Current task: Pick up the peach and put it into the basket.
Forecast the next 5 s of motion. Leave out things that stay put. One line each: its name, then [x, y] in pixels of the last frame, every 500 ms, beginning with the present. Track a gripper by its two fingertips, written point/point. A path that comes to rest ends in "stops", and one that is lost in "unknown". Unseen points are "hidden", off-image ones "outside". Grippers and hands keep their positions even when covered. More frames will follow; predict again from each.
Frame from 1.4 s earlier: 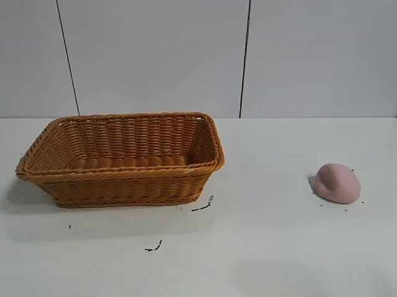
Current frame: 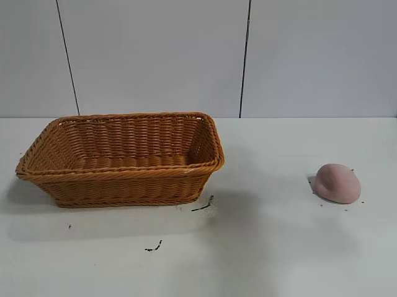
pink peach: [337, 183] [337, 183] [337, 183] [337, 183] [349, 115] [316, 59] [212, 65] [150, 119] [146, 155] [143, 158] [143, 158]
black robot gripper: outside outside outside [313, 185]/[365, 182] [342, 118]/[372, 108] [317, 61]/[336, 49] [214, 69]/[229, 58] [152, 124]/[164, 114] [131, 139]/[170, 129] [132, 58]/[188, 53] [251, 52]/[301, 50]

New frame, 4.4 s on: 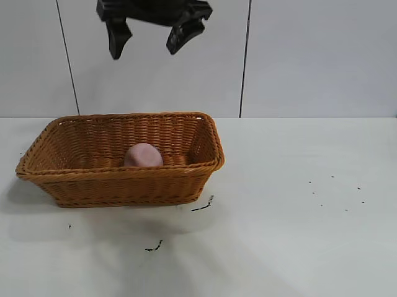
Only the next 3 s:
black robot gripper: [115, 59]/[172, 54] [251, 52]/[301, 50] outside outside outside outside outside

